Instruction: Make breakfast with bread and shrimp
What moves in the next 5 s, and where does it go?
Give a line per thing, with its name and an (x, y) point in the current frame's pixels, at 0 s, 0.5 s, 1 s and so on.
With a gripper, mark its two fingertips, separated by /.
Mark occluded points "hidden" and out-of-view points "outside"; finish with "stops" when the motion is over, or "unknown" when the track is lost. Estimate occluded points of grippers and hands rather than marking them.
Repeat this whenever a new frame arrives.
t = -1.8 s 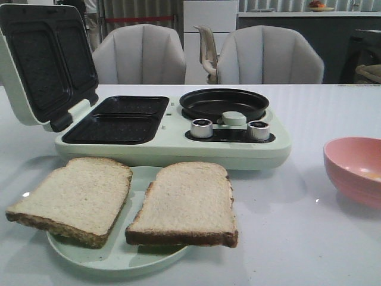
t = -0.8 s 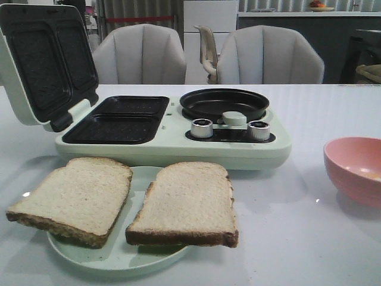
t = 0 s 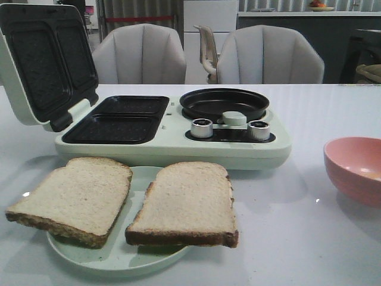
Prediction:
bread slice: (73, 200) (73, 200) (73, 200) (73, 200) (73, 200) (74, 194) (65, 136) (80, 90) (118, 63) (136, 70) (135, 92)
robot's left gripper: outside outside outside outside (29, 179)/(17, 229) (26, 195)/(22, 212) (0, 137)/outside outside (65, 17)/(68, 30) (111, 30)/(114, 39) (110, 73)/(112, 81)

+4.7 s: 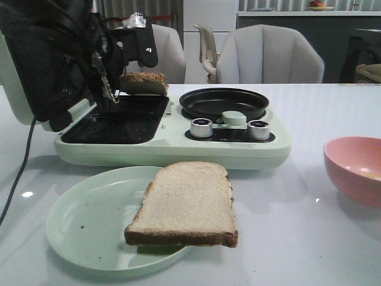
bread slice: (138, 84) (132, 99) (131, 102) stops
robot's left gripper: (111, 58)/(114, 67) (105, 72)/(109, 88) (78, 59)/(89, 87) (45, 23)/(70, 38) outside outside stops
robot's right gripper: outside outside outside outside outside outside outside (260, 190)/(306, 214) (222, 177)/(260, 198) (206, 192)/(239, 210) (210, 193)/(227, 202)

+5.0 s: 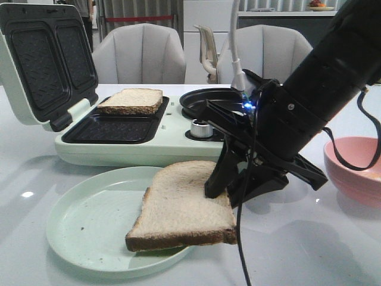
bread slice: (185, 206) (184, 162) (161, 64) (118, 86) (112, 113) (114, 118) stops
robot's right gripper: (210, 193)/(227, 202) (208, 132)/(224, 142) (187, 37)/(202, 50) (139, 68)/(152, 77) (124, 90)/(149, 106) (151, 50)/(180, 62) (278, 7)/(318, 6) outside outside stops

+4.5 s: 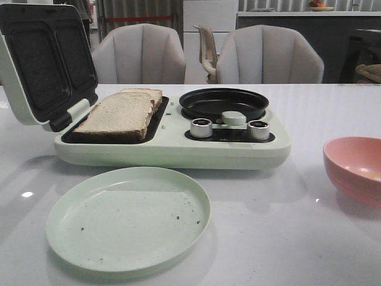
mint green sandwich maker lid: (48, 66) (48, 66) (48, 66) (48, 66) (74, 66) (112, 95) (115, 100) stops
robot's left gripper: outside outside outside outside (31, 33)/(37, 29) (60, 29)/(65, 24) (60, 29)/(65, 25) outside outside outside outside

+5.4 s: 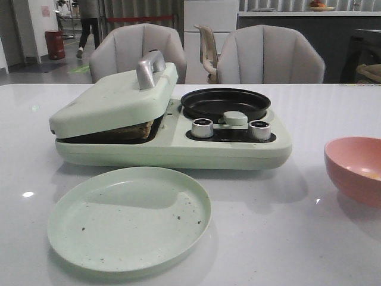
pink bowl: (364, 171) (364, 171) (364, 171) (359, 136) (321, 66) (264, 23) (248, 4) (248, 1) (283, 42) (340, 106) (372, 163)
orange shrimp: (371, 176) (371, 176) (371, 176) (360, 143) (315, 78) (258, 44) (225, 72) (210, 103) (207, 110) stops
orange shrimp: hidden hidden hidden hidden (331, 80) (272, 43) (241, 76) (236, 107) (238, 111) stops
robot's right gripper: outside outside outside outside (338, 21)/(349, 17) outside outside outside outside outside outside

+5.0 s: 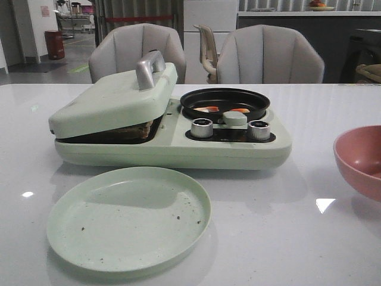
pink bowl: (371, 163) (371, 172) stops

